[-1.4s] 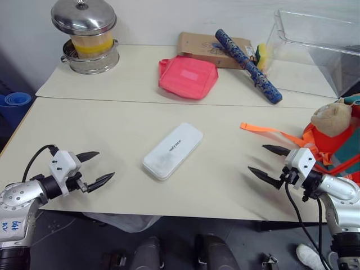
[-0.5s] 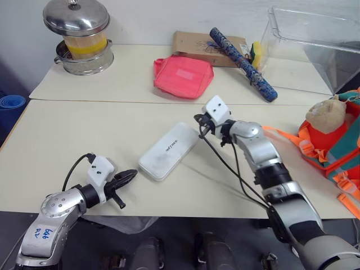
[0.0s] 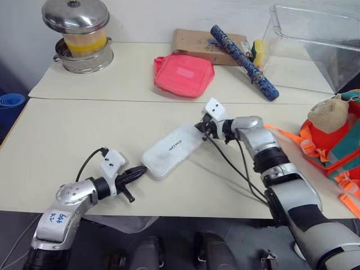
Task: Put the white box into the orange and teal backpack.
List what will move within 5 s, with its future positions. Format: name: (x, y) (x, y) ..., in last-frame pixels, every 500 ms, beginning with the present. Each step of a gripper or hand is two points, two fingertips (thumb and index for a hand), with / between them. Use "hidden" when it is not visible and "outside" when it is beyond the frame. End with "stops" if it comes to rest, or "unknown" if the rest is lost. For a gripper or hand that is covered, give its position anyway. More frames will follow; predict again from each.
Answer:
white box: (172, 151) (184, 157) (197, 163) (201, 165) (197, 164) (197, 163) (202, 175) (201, 179) (176, 156) (151, 133) (161, 135)
orange and teal backpack: (339, 141) (339, 141) (339, 141) (339, 141) (339, 141) (339, 141) (339, 141) (338, 140) (337, 138) (336, 137) (335, 134)
beige plush keychain: (328, 115) (331, 117) (333, 119) (334, 119) (334, 119) (334, 119) (330, 117) (327, 114) (327, 106) (326, 97) (323, 93)
left gripper: (146, 167)/(147, 169) (149, 166)/(150, 168) (152, 165)/(152, 166) (166, 159)/(159, 167) (184, 153)/(177, 163) (188, 160)/(183, 167) (188, 175)/(186, 175) (185, 181)/(184, 177) (163, 161)/(162, 160) (142, 140)/(140, 143) (151, 142)/(148, 144)
right gripper: (195, 124)/(194, 126) (215, 144)/(214, 146) (235, 165)/(234, 166) (240, 169)/(240, 171) (232, 164)/(231, 165) (250, 174)/(243, 182) outside (339, 184)/(338, 186) (288, 182)/(287, 184) (238, 180)/(237, 182) (252, 157)/(251, 158)

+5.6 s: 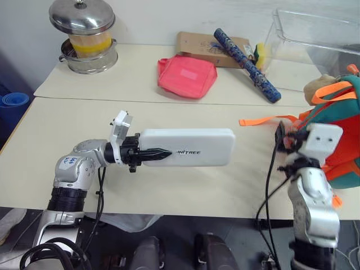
white box: (187, 147) (183, 144) (186, 142) (174, 136) (137, 114) (114, 67) (161, 98) (181, 95) (189, 91) (215, 113) hidden
orange and teal backpack: (334, 133) (332, 126) (331, 124) (318, 119) (260, 128) (264, 132) (267, 130) (270, 131) (271, 133) (276, 137) (276, 133)
beige plush keychain: (321, 91) (322, 85) (322, 82) hidden (201, 103) (203, 112) (217, 121) (226, 125) (222, 127) (223, 135) (221, 129)
left gripper: (172, 152)/(169, 154) (169, 151)/(167, 152) (171, 149)/(169, 151) (162, 143)/(160, 145) (125, 123)/(123, 125) (101, 84)/(100, 90) (149, 109)/(146, 112) (166, 106)/(164, 109) (173, 101)/(170, 104) (198, 121)/(197, 116) (260, 115)/(259, 110)
right gripper: (282, 121)/(280, 122) (294, 110)/(291, 111) (293, 106)/(290, 107) (269, 92)/(267, 93) (227, 160)/(226, 163) (238, 163)/(237, 165) (235, 160)/(234, 162) (234, 160)/(233, 162) (236, 163)/(235, 165) (237, 163)/(236, 165) (236, 157)/(235, 159)
human hand on the left: outside outside outside (0, 78)/(1, 83) (1, 71)/(3, 78) (3, 53)/(7, 59) (11, 59)/(17, 66) (22, 57)/(27, 64) (21, 54)/(25, 60) outside outside

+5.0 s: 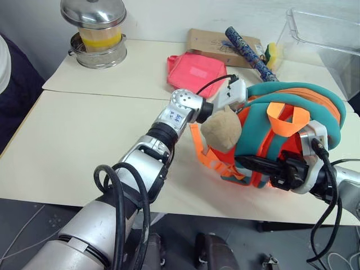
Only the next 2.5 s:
orange and teal backpack: (276, 133) (264, 124) (264, 124) (261, 125) stops
beige plush keychain: (221, 129) (219, 121) (221, 120) (206, 106) (196, 127) (184, 138)
left gripper: (260, 115)/(259, 110) (198, 116)/(198, 91) (215, 137)/(214, 105) (199, 114)/(196, 104) (191, 133)/(189, 125) (181, 145)/(179, 136)
right gripper: (236, 157)/(235, 159) (238, 145)/(237, 147) (235, 144)/(233, 146) (237, 147)/(236, 150) (243, 145)/(242, 147) (251, 138)/(250, 141)
human hand on the left: outside (3, 16)/(8, 19) (19, 32)/(23, 37) (19, 49)/(24, 52) (16, 49)/(21, 53) (12, 49)/(16, 53)

